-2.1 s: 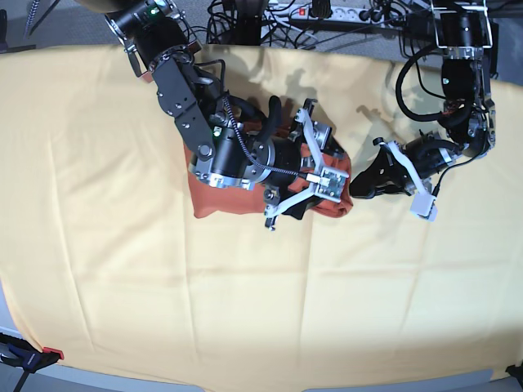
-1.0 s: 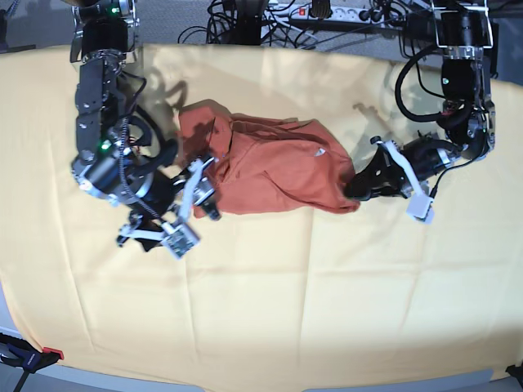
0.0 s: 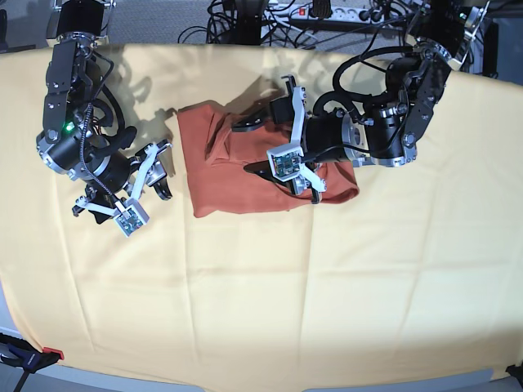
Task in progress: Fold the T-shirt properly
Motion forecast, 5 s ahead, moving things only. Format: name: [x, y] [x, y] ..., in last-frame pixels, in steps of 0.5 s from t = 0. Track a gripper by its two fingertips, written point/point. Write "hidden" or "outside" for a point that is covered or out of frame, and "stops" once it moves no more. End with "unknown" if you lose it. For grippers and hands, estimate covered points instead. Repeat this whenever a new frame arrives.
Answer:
rust-red T-shirt: [261, 163] [261, 162] [261, 161] [261, 159] [261, 157] [265, 154] [271, 151] [270, 147] [270, 147] [270, 149] [270, 157]
robot's left gripper: [248, 164]/[238, 127] [258, 143]/[251, 105] [269, 139]/[264, 100] [274, 129]/[270, 91] [269, 110]/[268, 109] [297, 116]/[296, 115] [327, 107]/[326, 106] [323, 127]/[323, 125] [275, 88]/[275, 87] [268, 86]/[268, 85] [287, 113]/[287, 112]
robot's right gripper: [174, 201]/[146, 220] [175, 201]/[146, 220] [175, 201]/[146, 219] [175, 202]/[147, 220] [175, 202]/[147, 220] [175, 202]/[147, 220] [175, 202]/[147, 220] [203, 199]/[193, 209] [213, 219]/[212, 220] [228, 227]/[227, 228] [223, 215]/[222, 216]

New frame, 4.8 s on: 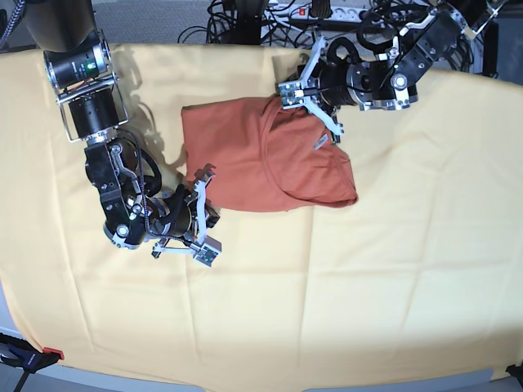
rust-red T-shirt: [270, 150] [270, 165] [264, 183] [268, 182] [269, 184] stops
robot's left gripper: [282, 95]/[282, 95] [292, 137]/[292, 136] [313, 193]/[313, 192] [304, 217]/[304, 217] [344, 273]/[343, 273] [320, 241]/[320, 241] [313, 257]/[312, 256] [327, 289]/[327, 288] [346, 211]/[346, 210] [362, 157]/[362, 156] [369, 51]/[368, 51]
robot's right gripper: [223, 219]/[222, 220] [226, 203]/[225, 204] [209, 155]/[208, 156] [229, 108]/[228, 109] [218, 122]/[217, 123] [219, 124]/[218, 125] [218, 124]/[218, 125] [218, 151]/[217, 152] [161, 184]/[160, 185] [106, 125]/[105, 126] [105, 33]/[104, 34]

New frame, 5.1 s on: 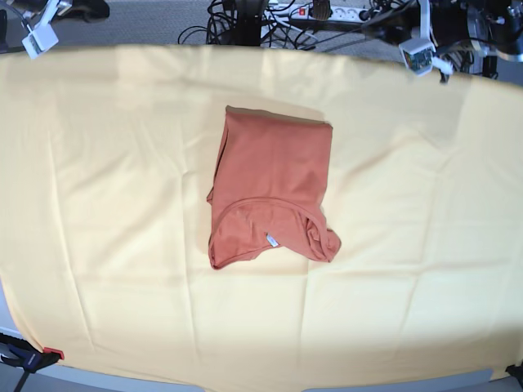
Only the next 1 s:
robot's left gripper: [367, 26]/[367, 26] outside outside
robot's right gripper: [109, 18]/[108, 18] outside outside

